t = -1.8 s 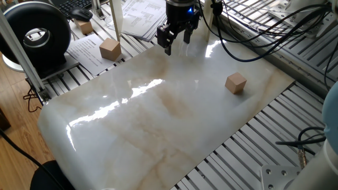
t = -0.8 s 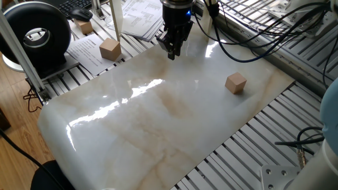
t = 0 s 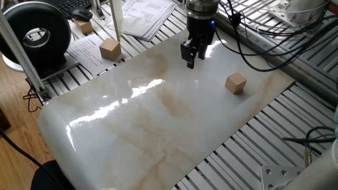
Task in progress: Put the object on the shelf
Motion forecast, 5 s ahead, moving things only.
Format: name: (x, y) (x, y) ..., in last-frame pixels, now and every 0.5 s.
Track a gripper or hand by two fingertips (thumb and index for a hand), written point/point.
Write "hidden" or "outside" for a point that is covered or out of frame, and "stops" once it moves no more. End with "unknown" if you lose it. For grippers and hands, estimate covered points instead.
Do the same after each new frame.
gripper: (190, 67)/(201, 58) (200, 69)/(212, 60) (204, 70)/(217, 62) (207, 69)/(219, 61) (198, 70)/(210, 62) (197, 69)/(208, 62) (205, 70)/(215, 62) (220, 72)/(229, 63) (225, 71)/(236, 62) (226, 73)/(240, 64) (227, 77)/(242, 69)

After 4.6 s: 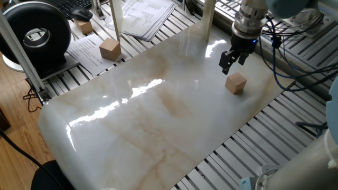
wooden cube: (236, 83) (236, 83) (236, 83) (236, 83) (237, 80) (237, 76) (241, 69) (247, 60) (245, 50) (240, 41) (230, 33)
gripper: (226, 73)/(240, 65) (228, 78)/(242, 70) (229, 84)/(243, 76) (229, 85)/(243, 78) (233, 81)/(233, 81) (236, 75)/(237, 75) (232, 70)/(232, 70) (243, 60)/(243, 60) (243, 52)/(244, 52) (238, 42)/(238, 42) (229, 35)/(230, 35)

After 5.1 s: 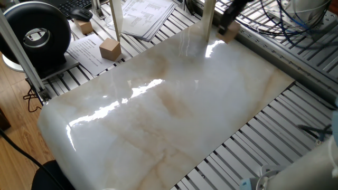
wooden cube: (228, 31) (212, 18) (208, 8) (199, 1) hidden hidden hidden hidden hidden hidden hidden
gripper: (224, 30)/(224, 30) (210, 19)/(210, 18) (206, 9)/(206, 8) outside outside outside outside stops

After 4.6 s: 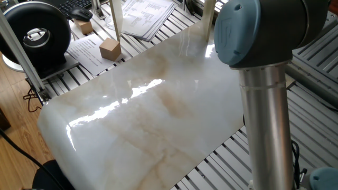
human hand: outside outside outside outside outside outside outside (27, 135)/(28, 124) (11, 119)/(6, 98) (22, 123)/(20, 116) (2, 109)/(1, 95)

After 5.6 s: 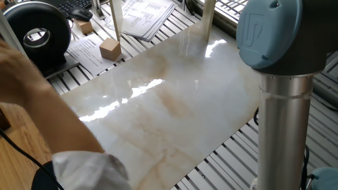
human hand: (1, 92)/(0, 61) (33, 106)/(37, 92) outside outside outside outside outside outside (166, 68)/(186, 49) outside outside

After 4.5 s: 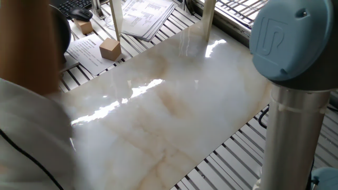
human hand: outside outside outside (78, 151)/(84, 138) (30, 82)/(32, 62) (27, 84)/(29, 66) (65, 152)/(69, 142) (61, 147)/(64, 137) (49, 100)/(51, 85) outside outside

